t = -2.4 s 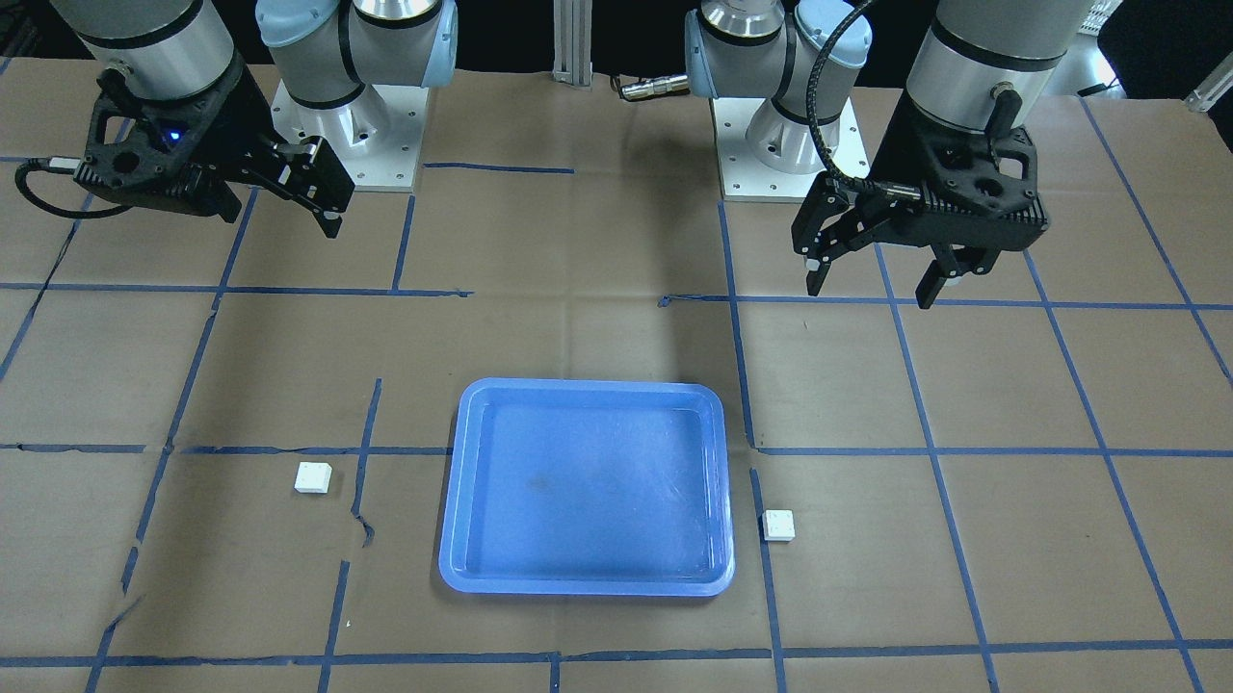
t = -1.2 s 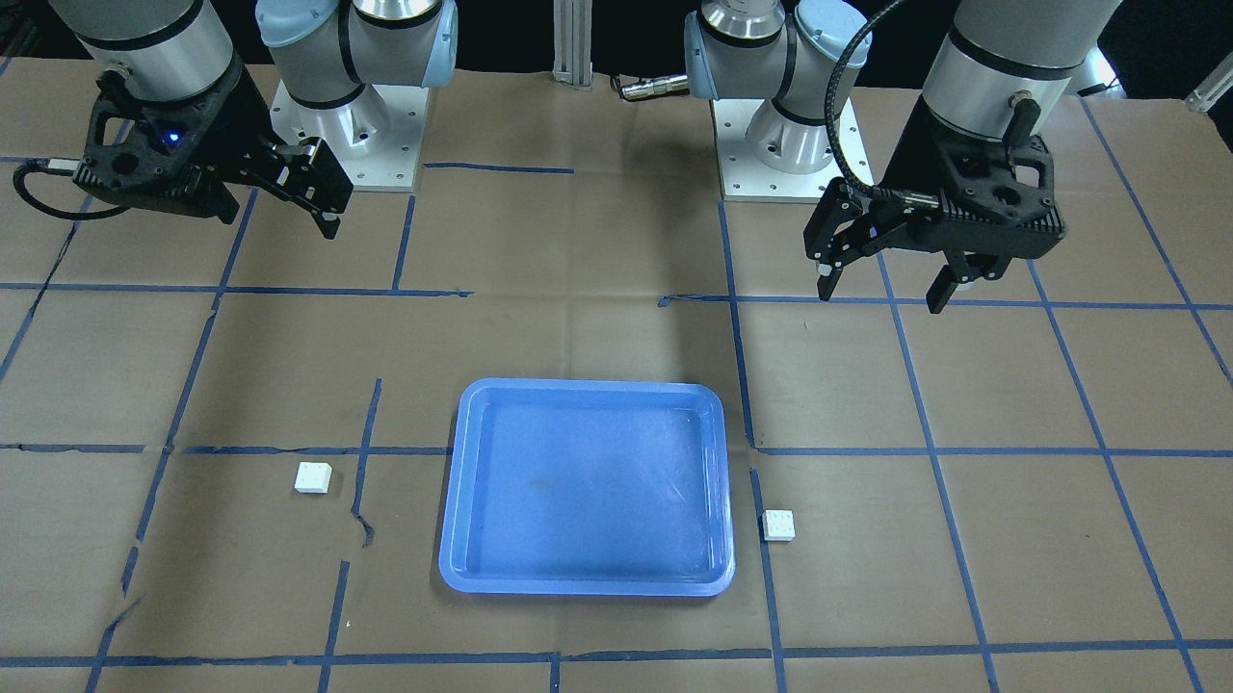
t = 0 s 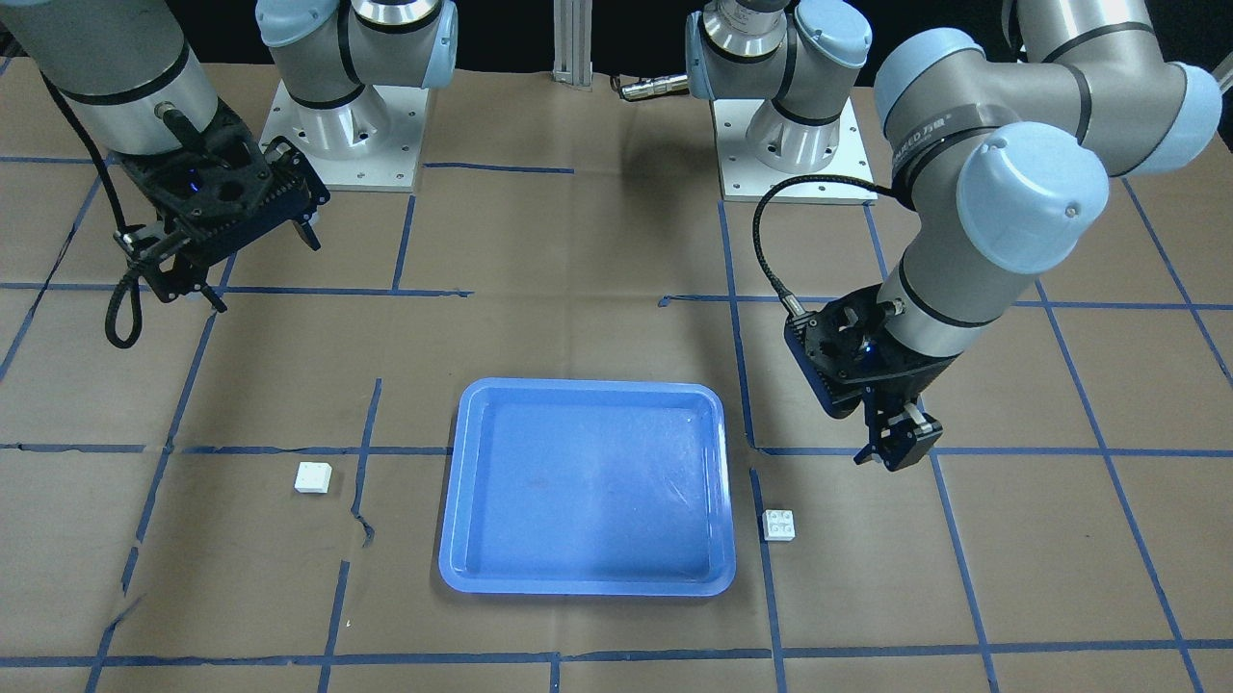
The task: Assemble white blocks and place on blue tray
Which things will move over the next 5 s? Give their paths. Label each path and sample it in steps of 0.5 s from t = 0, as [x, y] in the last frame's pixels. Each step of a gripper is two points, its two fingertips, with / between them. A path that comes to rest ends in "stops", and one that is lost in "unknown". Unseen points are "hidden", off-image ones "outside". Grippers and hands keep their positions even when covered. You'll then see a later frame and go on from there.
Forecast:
small white block: [778, 524] [778, 524] [778, 524] [781, 523] [784, 522] [788, 522] [709, 488] [639, 465] [608, 470] [600, 463] [592, 457]
robot's left gripper: [861, 454]/[816, 379] [827, 527]/[813, 449] [805, 561]/[798, 486] [789, 550]/[784, 480] [784, 548]/[782, 508] [793, 539]/[791, 511] [725, 500]/[725, 472] [643, 484]/[645, 458] [610, 488]/[612, 462] [597, 483]/[600, 455] [598, 493]/[605, 425]
robot's right gripper: [311, 250]/[226, 305] [239, 281]/[180, 358] [208, 315]/[176, 398] [231, 354]/[217, 436] [249, 392]/[238, 471] [278, 412]/[262, 487] [295, 431]/[277, 501] [304, 437]/[285, 506] [308, 444]/[290, 510] [311, 448]/[295, 509] [314, 453]/[300, 506]

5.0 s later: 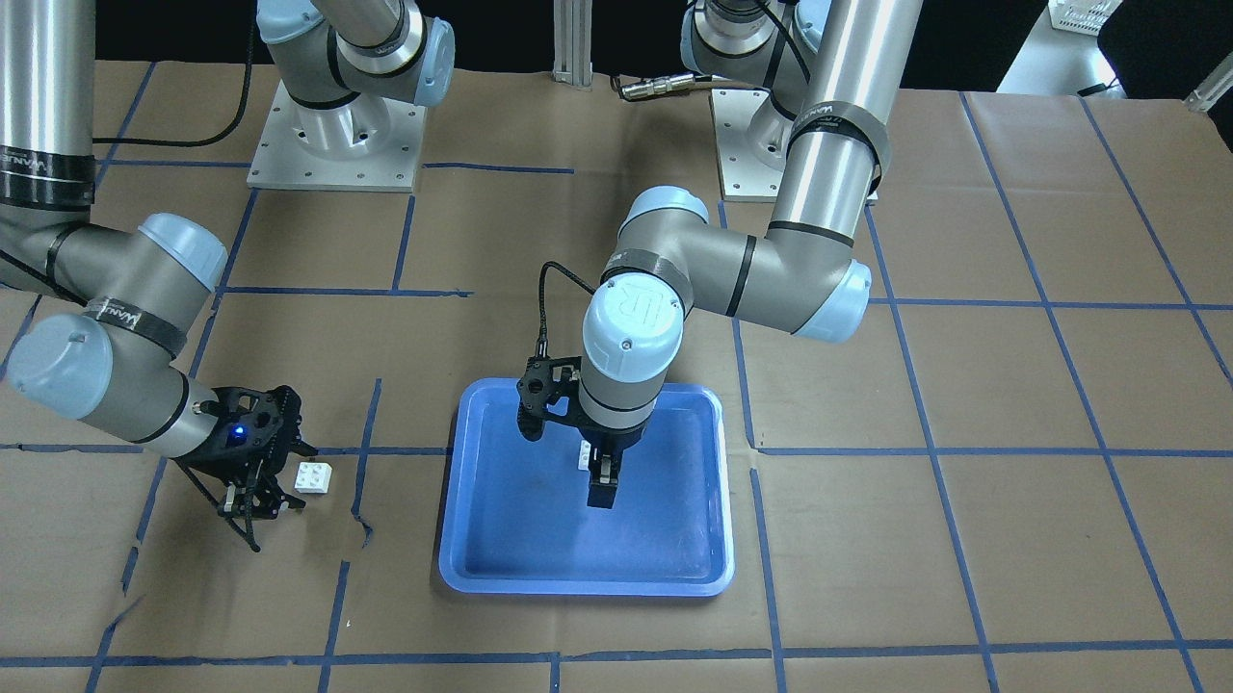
small white block: [312, 477] [309, 482] [306, 487] [324, 484] [395, 463] [484, 449] [548, 441] [552, 449] [556, 454] stops
robot's left gripper: [599, 490]/[606, 422] [653, 431]/[652, 357] [714, 345]/[697, 265] [799, 309]/[737, 240] [836, 305]/[745, 261] [862, 279]/[760, 261] [874, 278]/[771, 261] stops
robot's right gripper: [314, 454]/[300, 506] [311, 468]/[304, 496] [305, 476]/[298, 503] [310, 475]/[303, 503] [401, 448]/[397, 475] [506, 424]/[502, 450] [547, 430]/[543, 455] [552, 442]/[548, 467] [551, 441]/[547, 466] stops

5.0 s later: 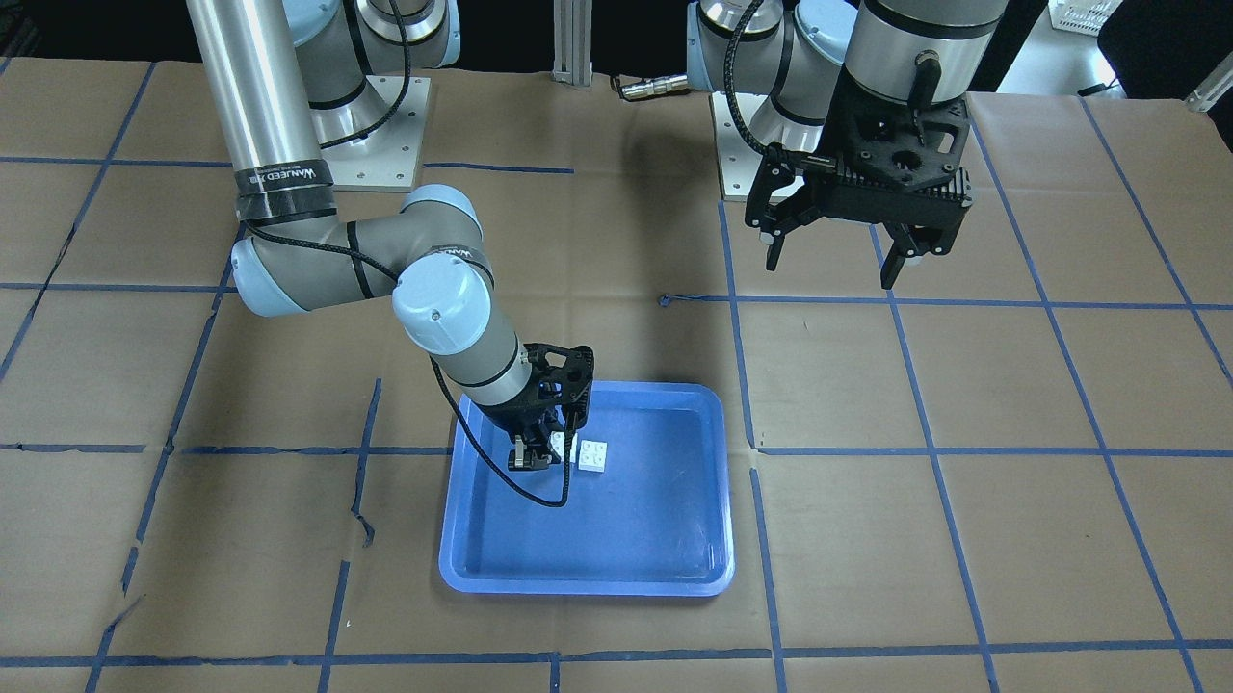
robot's right gripper: [559, 436]/[555, 460] [559, 438]/[556, 462] [560, 442]/[556, 466] [560, 442]/[556, 466] [561, 442]/[557, 466] [562, 441]/[558, 465] [562, 441]/[558, 465] [563, 436]/[557, 470] [564, 424]/[554, 477] [563, 418]/[551, 481] [553, 416]/[539, 480]

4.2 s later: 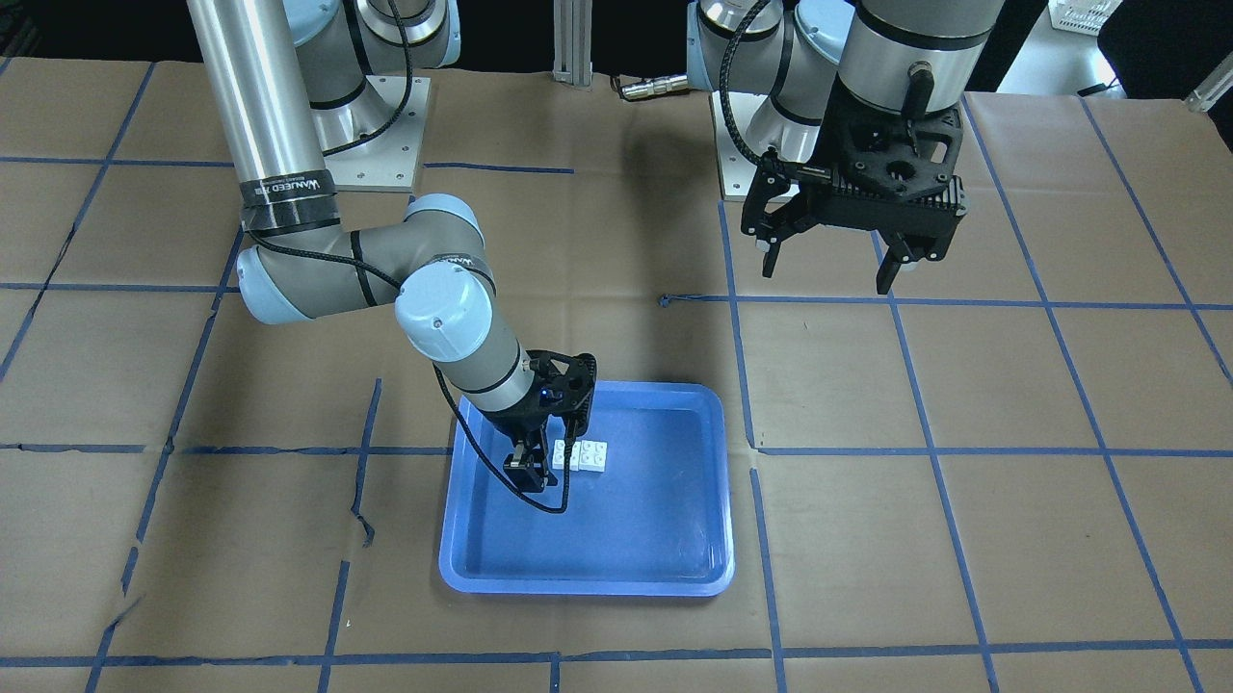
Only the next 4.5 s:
robot's right gripper: [564, 418]/[552, 481] [561, 419]/[548, 483] [541, 406]/[524, 473] [481, 385]/[435, 452] [393, 351]/[305, 387] [321, 299]/[216, 297] [321, 252]/[218, 243] [323, 245]/[221, 237] [328, 235]/[228, 225] [320, 237]/[220, 226]

